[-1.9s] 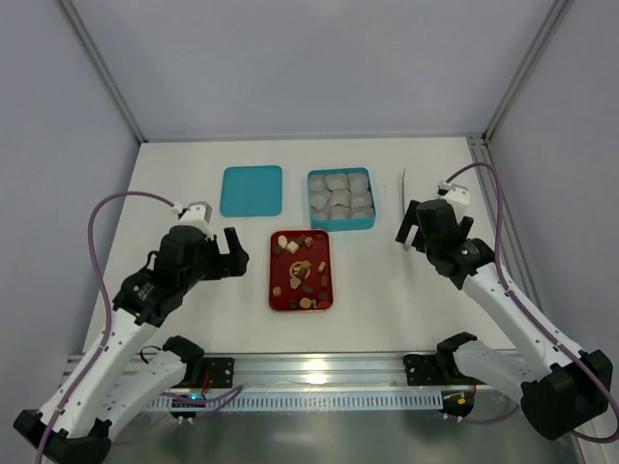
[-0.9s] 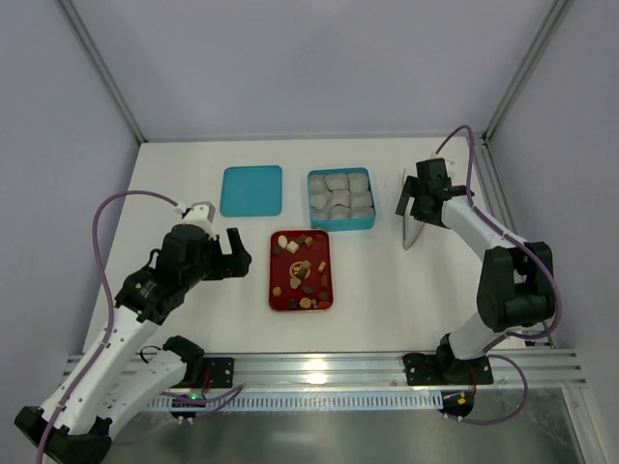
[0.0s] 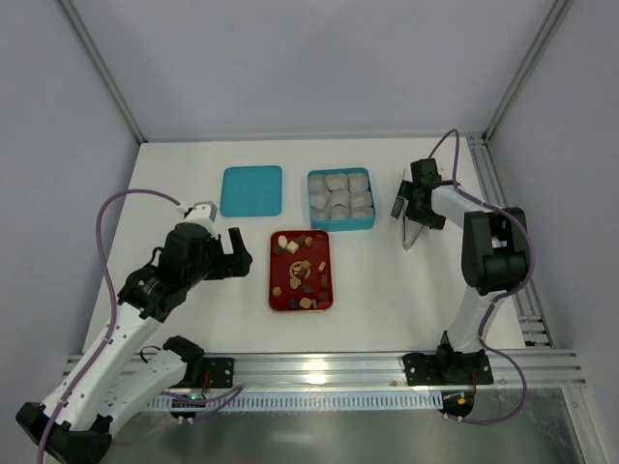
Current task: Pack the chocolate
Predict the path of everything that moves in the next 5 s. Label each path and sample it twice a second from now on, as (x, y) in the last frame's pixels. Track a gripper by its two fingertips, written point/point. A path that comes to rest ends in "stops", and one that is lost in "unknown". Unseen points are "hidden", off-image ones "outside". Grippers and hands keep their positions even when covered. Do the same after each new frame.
metal tongs: (416, 207) (416, 207) (415, 208) (414, 204) (415, 204) (413, 209) (389, 230) (351, 272) (333, 291) (326, 294) (324, 297)
robot's right gripper: (400, 218)/(429, 227) (400, 217)/(426, 225) (405, 217)/(421, 222) (407, 213)/(423, 218) (411, 211)/(427, 217) (412, 214)/(429, 219) (386, 235)/(401, 236) (347, 281)/(361, 278) (327, 299)/(340, 295) (323, 300)/(335, 296) (321, 302)/(333, 299)

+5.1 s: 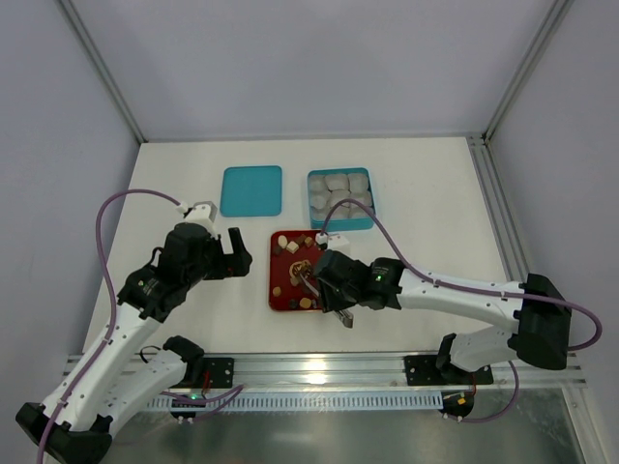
metal tongs: (324, 297) (323, 297) (323, 291) (325, 285) (332, 256) (342, 203) (336, 190) (334, 193) (335, 197) (341, 210) (343, 262)
dark brown square chocolate: (301, 274) (302, 273) (302, 267) (304, 261) (310, 231) (324, 179) (324, 178) (321, 183) stops
robot's right gripper: (321, 302)/(333, 299) (322, 303)/(331, 300) (321, 296)/(329, 294) (324, 291)/(331, 288) (327, 272)/(335, 270) (342, 206)/(349, 207) (333, 196)/(340, 196) (331, 200)/(338, 201) (328, 196)/(338, 197) (340, 203)/(350, 204) (340, 269)/(352, 268)

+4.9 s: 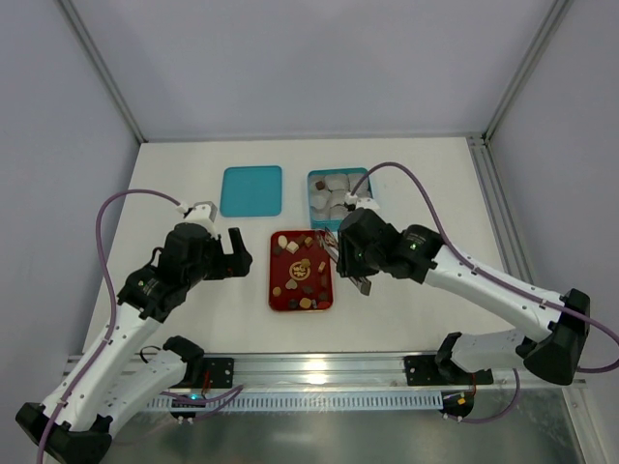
metal tongs: (343, 260) (342, 278) (340, 287) (338, 290) (336, 292) (336, 290) (336, 271) (351, 212) (348, 195) stops
caramel rectangular chocolate: (322, 267) (322, 267) (322, 267) (322, 267) hidden hidden (322, 246) (340, 188) hidden hidden hidden
robot's right gripper: (339, 266)/(351, 265) (338, 286)/(349, 286) (335, 292)/(346, 292) (332, 294)/(344, 293) (332, 296)/(342, 295) (333, 294)/(340, 294) (333, 276)/(340, 276) (350, 219)/(357, 220) (343, 198)/(349, 198) stops

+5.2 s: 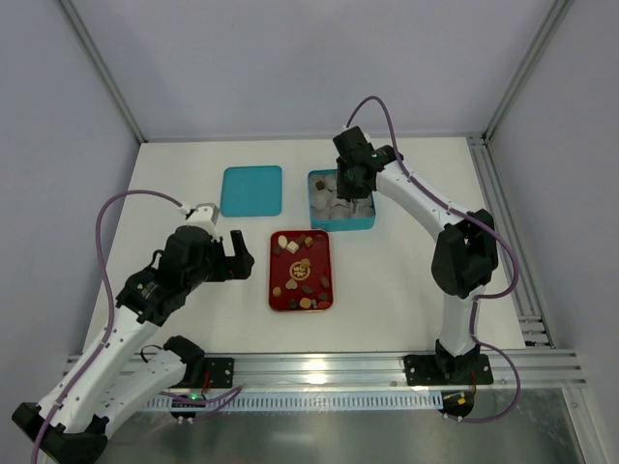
metal tongs: (346, 194) (348, 194) (340, 217) (331, 258) (326, 275) (325, 280) (325, 284) (326, 284) (327, 280) (332, 267) (355, 212)
tan oval chocolate: (306, 262) (306, 262) (306, 262) (306, 262) (306, 262) (306, 262) (306, 262) (307, 262) (309, 258) (311, 244) (339, 188)
robot's right gripper: (342, 197)/(351, 197) (343, 199)/(353, 199) (336, 231)/(346, 229) (329, 276)/(340, 273) (322, 281)/(333, 278) (321, 287)/(332, 284) (321, 289)/(332, 286) (322, 289)/(331, 287) (324, 285)/(331, 283) (329, 276)/(337, 275) (352, 219)/(360, 219)

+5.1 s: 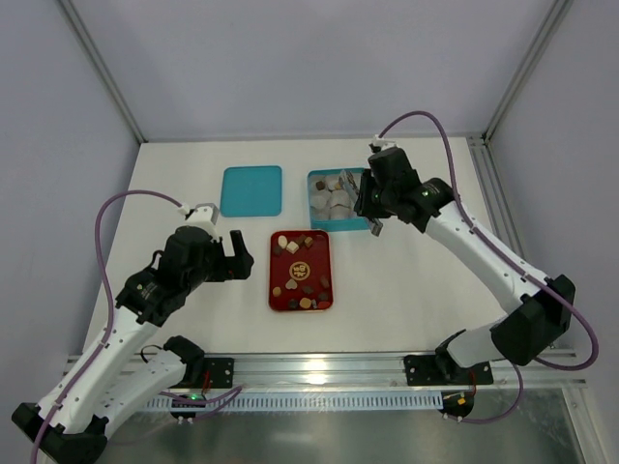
metal tongs: (360, 201) (364, 195) (365, 197) (366, 198) (366, 196) (359, 209) (340, 254) (323, 297) (321, 301) stops
tan oval chocolate: (344, 177) (356, 180) (358, 184) (359, 186) hidden hidden hidden (361, 188) stops
robot's right gripper: (357, 209)/(365, 209) (360, 203)/(367, 203) (364, 202)/(371, 202) (364, 201)/(372, 201) (363, 200)/(372, 200) (361, 195)/(372, 196) (338, 237)/(349, 235) (322, 305)/(332, 300) (319, 307)/(330, 302) (316, 308)/(326, 303) (314, 309)/(324, 305)

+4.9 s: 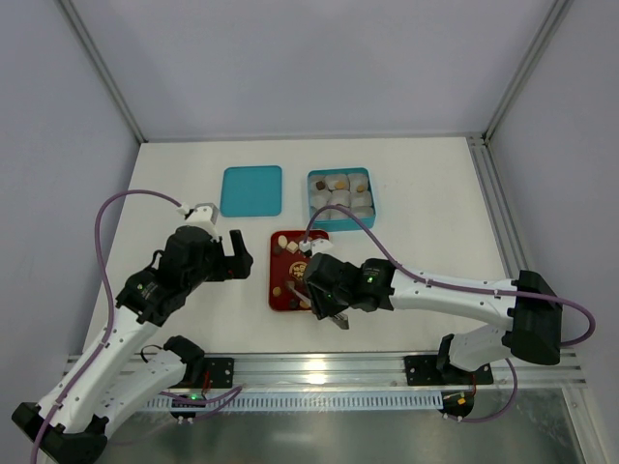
metal tongs: (317, 303) (317, 301) (326, 281) (339, 229) (337, 210) (334, 210) (339, 205) (339, 237) (333, 261) stops
cream heart-shaped chocolate: (291, 284) (293, 280) (303, 259) (321, 207) (323, 195) (322, 200) stops
robot's right gripper: (314, 309)/(324, 304) (315, 309)/(322, 306) (322, 286)/(329, 284) (346, 220)/(353, 220) (334, 217)/(341, 217) (330, 217)/(340, 216) (332, 211)/(342, 210) (335, 244)/(346, 242) (331, 268)/(343, 265) (327, 271)/(338, 266) (327, 265)/(338, 261)

